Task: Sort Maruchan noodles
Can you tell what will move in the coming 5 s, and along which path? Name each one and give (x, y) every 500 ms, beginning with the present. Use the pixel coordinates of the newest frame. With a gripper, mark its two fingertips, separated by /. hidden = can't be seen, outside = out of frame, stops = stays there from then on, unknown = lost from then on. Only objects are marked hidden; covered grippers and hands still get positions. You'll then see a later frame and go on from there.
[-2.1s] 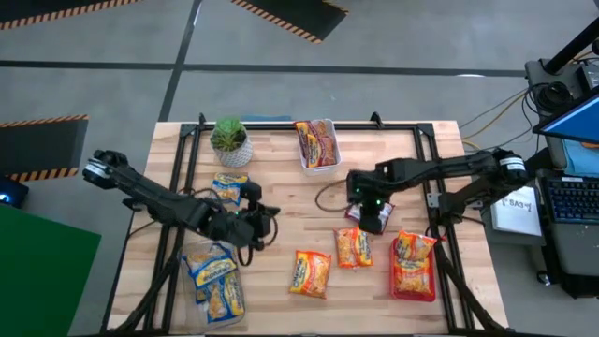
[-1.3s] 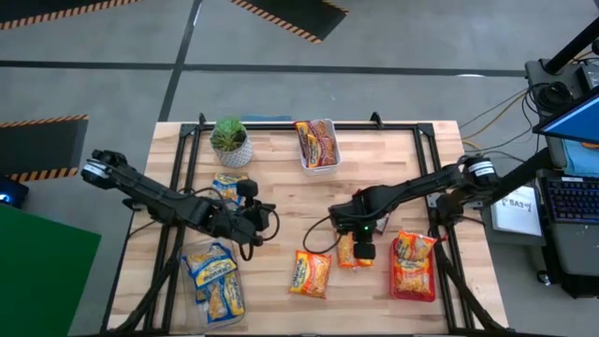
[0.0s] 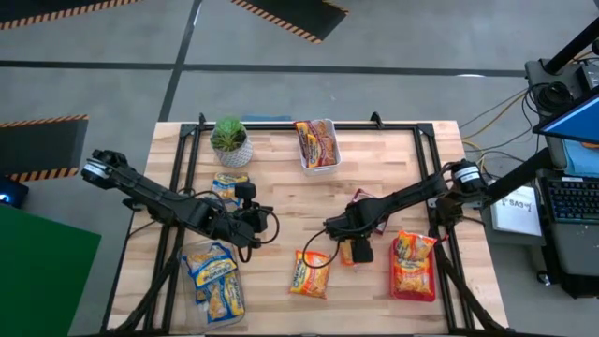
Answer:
orange ramen packet: (354, 247) (355, 251) (357, 255) (373, 260) (393, 266) (413, 271) (414, 274) (412, 271) (410, 273) stops
robot's right gripper: (357, 245)/(356, 235) (355, 244)/(355, 243) (356, 247)/(356, 246) (397, 262)/(397, 262) (422, 270)/(422, 270) (420, 270)/(420, 267) (423, 271)/(424, 264) (413, 267)/(413, 267) (414, 271)/(414, 271) (420, 279)/(420, 279) (420, 282)/(420, 282)

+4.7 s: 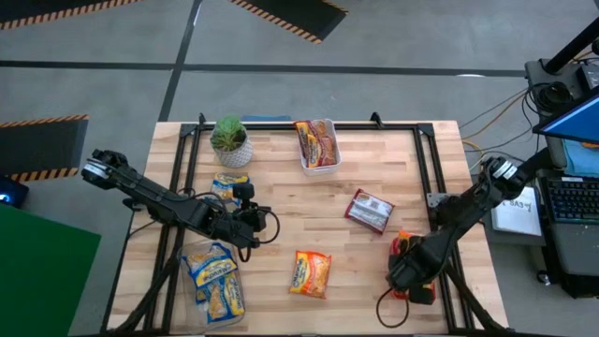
robot's right gripper: (421, 279)/(421, 279) (408, 278)/(408, 278) (415, 271)/(415, 271) (416, 268)/(416, 268) (414, 264)/(414, 264) (381, 232)/(381, 231) (373, 220)/(375, 217) (364, 216)/(375, 206) (358, 222)/(366, 210) (358, 220)/(362, 208) (355, 222)/(359, 209)

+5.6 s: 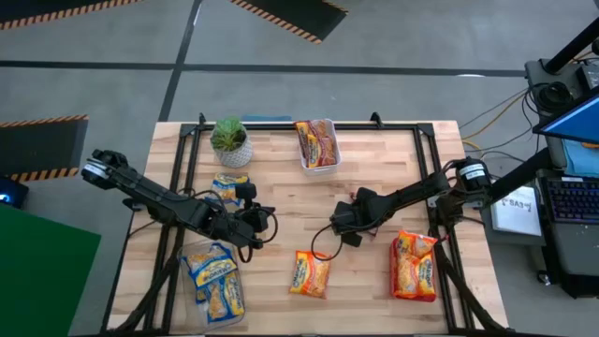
dark red ramen packet: (364, 213) (347, 217) (331, 223) (321, 236) (316, 245) (314, 251) (315, 249) (316, 226) (319, 207) stops
robot's left gripper: (274, 208)/(274, 208) (282, 215)/(282, 215) (289, 217)/(289, 217) (288, 217)/(285, 230) (306, 232)/(297, 252) (311, 246)/(302, 260) (309, 246)/(307, 249) (308, 229)/(306, 232) (310, 206)/(310, 209) stops
robot's right gripper: (352, 218)/(352, 217) (339, 213)/(339, 213) (332, 216)/(332, 216) (324, 231)/(324, 231) (316, 244)/(316, 244) (314, 252)/(314, 251) (319, 246)/(318, 244) (335, 215)/(333, 204) (325, 208)/(326, 195) (317, 204)/(317, 191) (315, 207)/(316, 196)

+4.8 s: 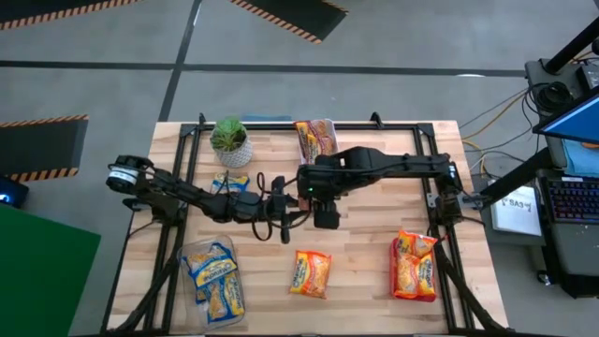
dark red ramen packet: (319, 203) (319, 202) (318, 201) (317, 199) (318, 199) (318, 199) (320, 181) (322, 158) (318, 145) stops
robot's left gripper: (312, 206)/(312, 209) (312, 205)/(312, 208) (311, 206)/(311, 207) (311, 206)/(311, 207) (311, 203)/(311, 204) (311, 204)/(311, 206) (303, 201)/(304, 212) (285, 203)/(286, 216) (279, 204)/(279, 216) stops
robot's right gripper: (316, 205)/(316, 193) (316, 205)/(316, 204) (313, 202)/(313, 201) (314, 203)/(315, 187) (315, 211)/(315, 189) (313, 207)/(313, 197) (317, 202)/(316, 200) (319, 170)/(319, 168) (316, 144)/(316, 143) (316, 151)/(316, 150) (315, 148)/(314, 139)

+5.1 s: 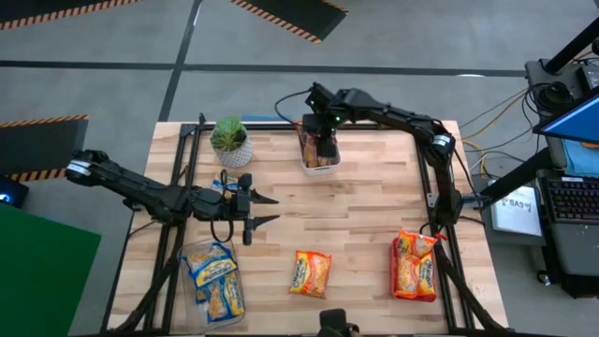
orange ramen packet: (311, 274) (311, 274) (311, 274) (311, 274) (311, 274) (311, 274) (311, 274) (311, 274) (311, 273) (312, 268) (313, 262)
robot's left gripper: (279, 203)/(279, 215) (279, 203)/(279, 215) (279, 203)/(279, 215) (279, 204)/(279, 215) (279, 204)/(279, 215) (279, 204)/(279, 215) (279, 204)/(280, 215) (287, 218)/(287, 229) (301, 251)/(300, 261) (308, 282)/(307, 284) (311, 278)/(311, 278)
robot's right gripper: (314, 144)/(314, 136) (312, 152)/(312, 152) (309, 151)/(309, 151) (310, 146)/(310, 145) (313, 139)/(313, 136) (323, 163)/(323, 162) (319, 191)/(318, 190) (328, 193)/(328, 193) (336, 188)/(336, 187) (335, 190)/(335, 189) (336, 195)/(336, 195)

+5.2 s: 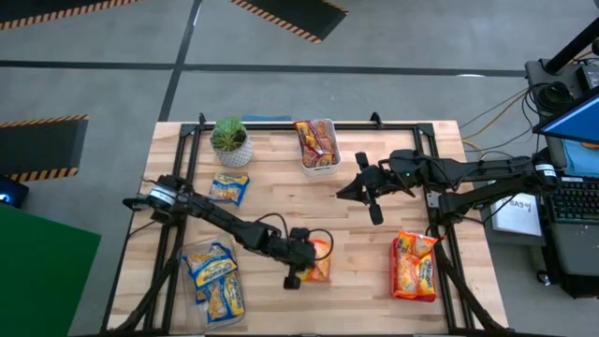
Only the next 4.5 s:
orange ramen packet: (314, 260) (308, 246) (305, 238) stops
robot's left gripper: (312, 267)/(312, 267) (304, 244)/(304, 244) (297, 253)/(297, 253) (296, 259)/(296, 259) (295, 255)/(295, 255) stops
robot's right gripper: (337, 196)/(337, 195) (341, 191)/(341, 191) (337, 202)/(337, 202) (329, 216)/(333, 209) (317, 223)/(324, 211) (311, 228)/(318, 217) (304, 234)/(309, 222) (303, 241)/(304, 230) (302, 239)/(302, 232) (302, 235)/(302, 234)

